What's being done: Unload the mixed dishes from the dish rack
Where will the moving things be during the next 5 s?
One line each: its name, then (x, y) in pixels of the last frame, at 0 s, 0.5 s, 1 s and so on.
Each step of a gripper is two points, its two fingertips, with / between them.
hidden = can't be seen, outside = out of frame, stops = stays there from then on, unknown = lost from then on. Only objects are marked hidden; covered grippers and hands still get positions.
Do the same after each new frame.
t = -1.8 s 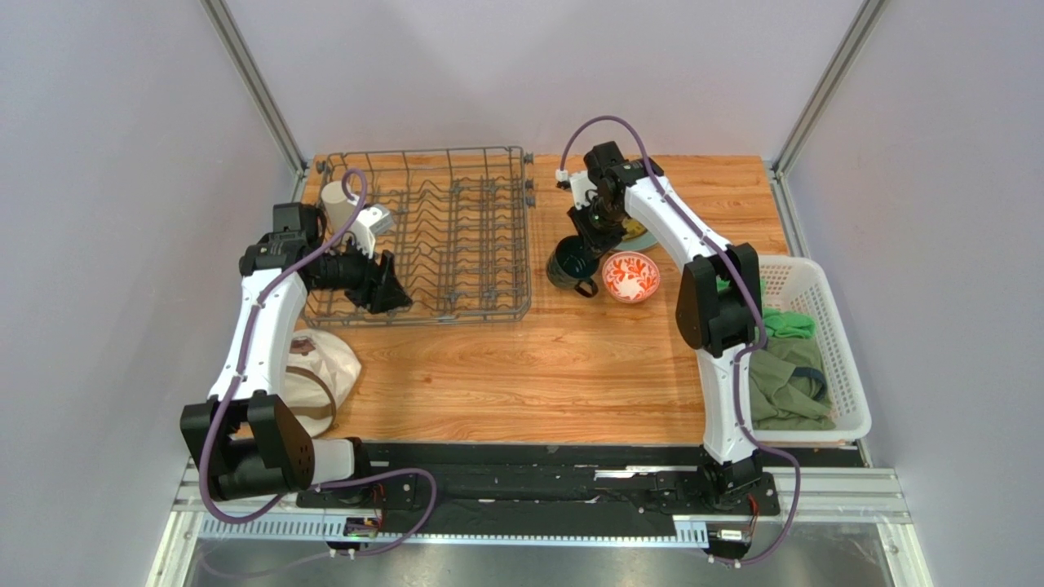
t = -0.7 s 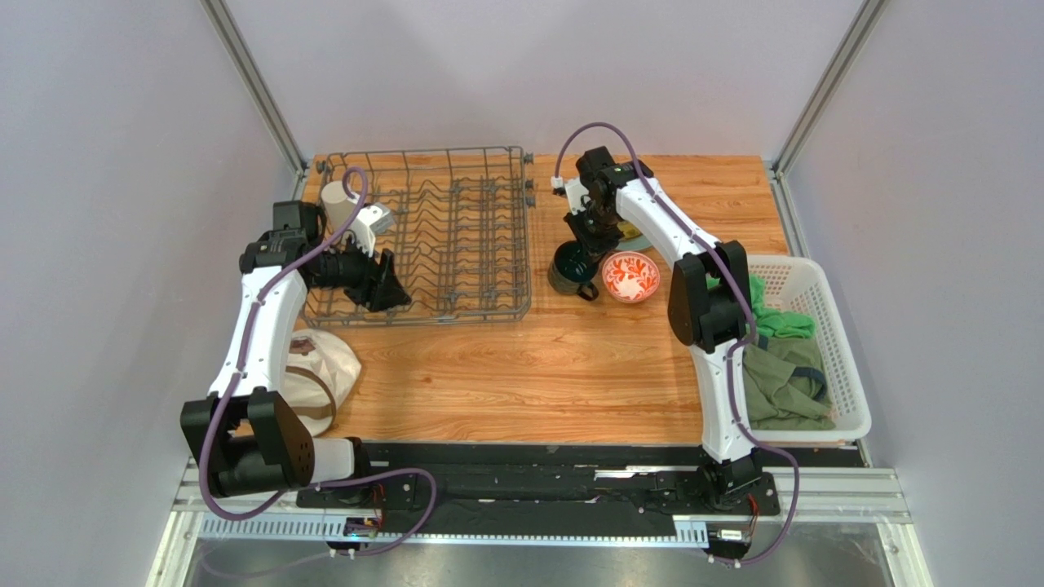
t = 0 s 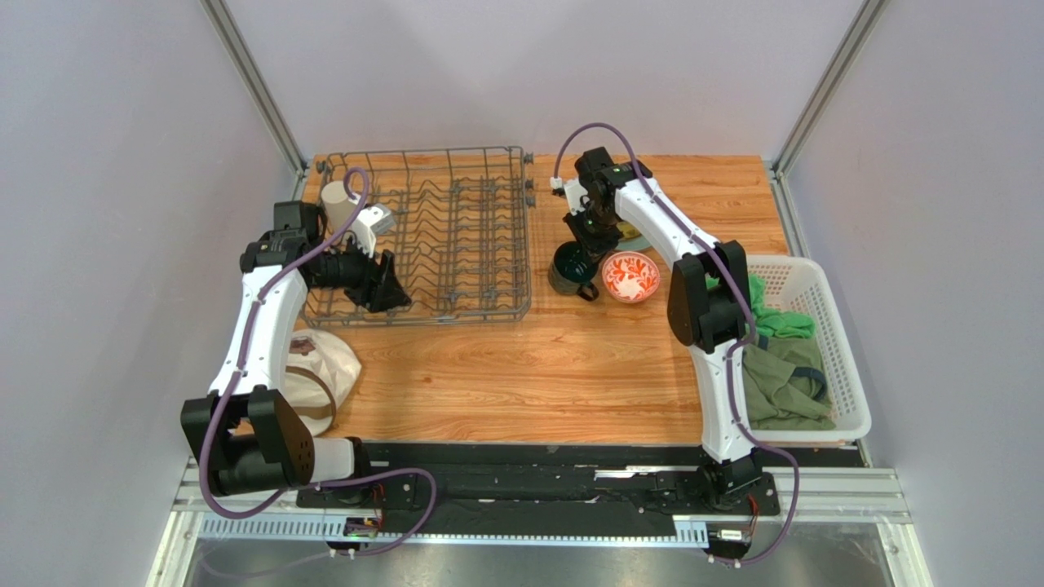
robot's left gripper: (395, 288)/(411, 301) (395, 288)/(411, 301) (395, 289)/(411, 302) (396, 289)/(411, 302) (394, 286)/(410, 300) (382, 271)/(406, 288) (338, 231)/(379, 246) (318, 201)/(361, 208) (317, 193)/(358, 199) (323, 194)/(359, 198) (327, 195)/(356, 196)
robot's right gripper: (590, 266)/(592, 265) (590, 267)/(593, 265) (589, 268)/(593, 266) (588, 269)/(594, 265) (584, 263)/(594, 258) (583, 253)/(600, 244) (578, 237)/(616, 215) (578, 255)/(616, 234) stops

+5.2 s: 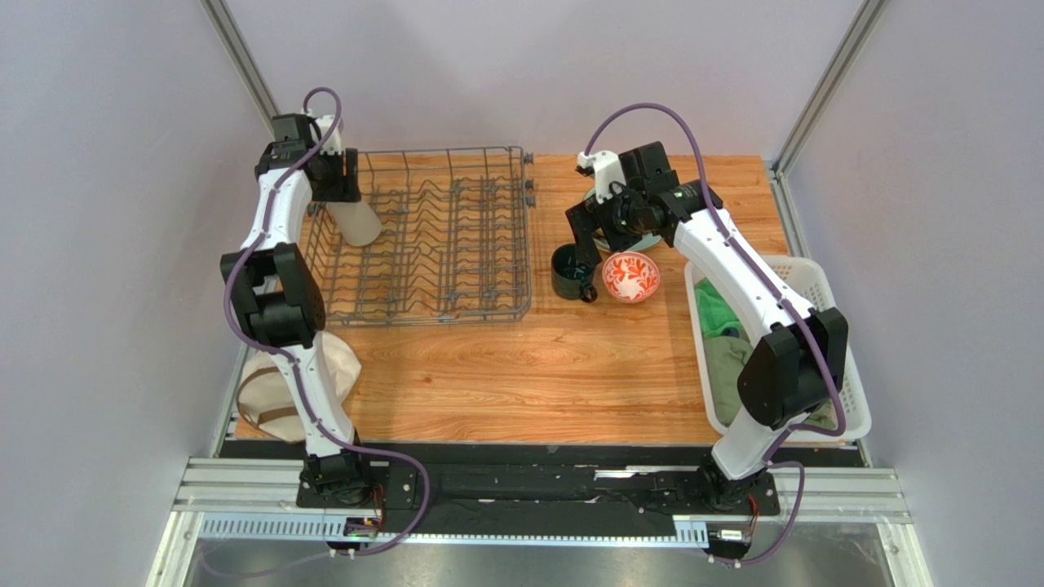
tall beige cup: (352, 215) (380, 183) (430, 197) (442, 212) (453, 212) (462, 215) (466, 218) (466, 221) (464, 226) (502, 230) (582, 259)
robot's left gripper: (331, 195)/(360, 196) (346, 161)/(374, 159) (392, 178)/(405, 173) (410, 199)/(412, 191) (421, 202)/(420, 196) (431, 200)/(429, 194) (436, 207)/(436, 204) (435, 213)/(436, 208) (427, 223)/(437, 220) (402, 219)/(421, 218) (380, 246)/(412, 251)
robot's right gripper: (578, 258)/(615, 235) (578, 261)/(614, 238) (563, 266)/(593, 248) (544, 247)/(565, 230) (536, 220)/(550, 208) (510, 220)/(522, 210) (489, 224)/(496, 218) (487, 223)/(487, 223) (491, 226)/(491, 225) (522, 227)/(523, 227) (606, 251)/(607, 251)

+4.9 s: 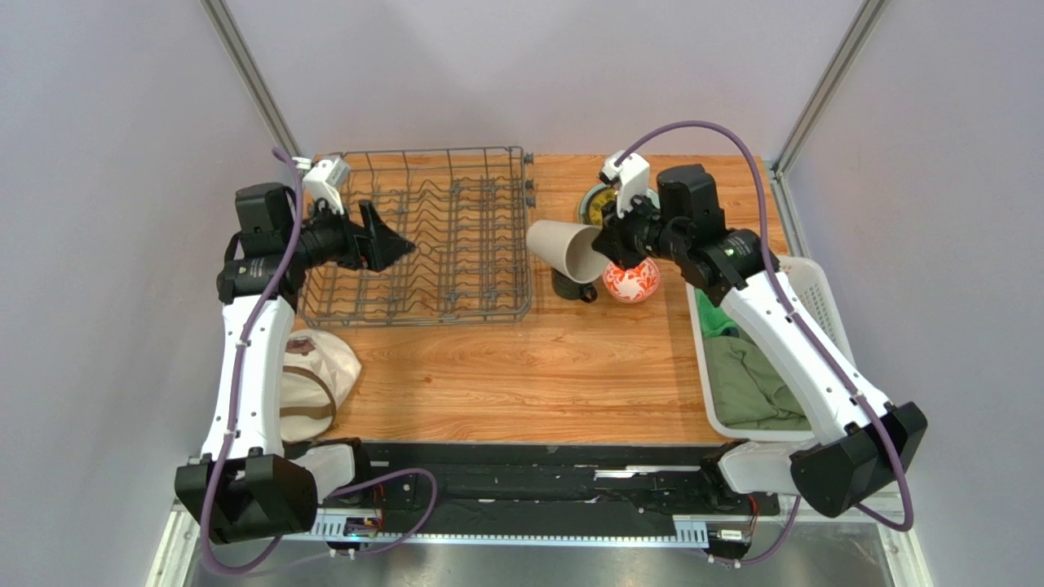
tall beige cup: (569, 249) (641, 304) (657, 336) (653, 340) (650, 333) stops
robot's left gripper: (382, 239)/(413, 244) (376, 269)/(407, 277) (375, 282)/(404, 291) (367, 282)/(398, 291) (365, 284)/(396, 293) (364, 282)/(395, 293) (363, 285)/(395, 297) (352, 274)/(390, 288) (338, 244)/(381, 258) (312, 202)/(362, 214) (314, 198)/(365, 209)
robot's right gripper: (595, 244)/(596, 244) (664, 299)/(665, 298) (675, 330)/(676, 329) (669, 330)/(670, 330) (667, 324)/(669, 322) (665, 321)/(671, 316) (659, 315)/(675, 302) (654, 286)/(688, 260) (658, 228)/(710, 207) (672, 198)/(728, 190) (678, 198)/(736, 193)

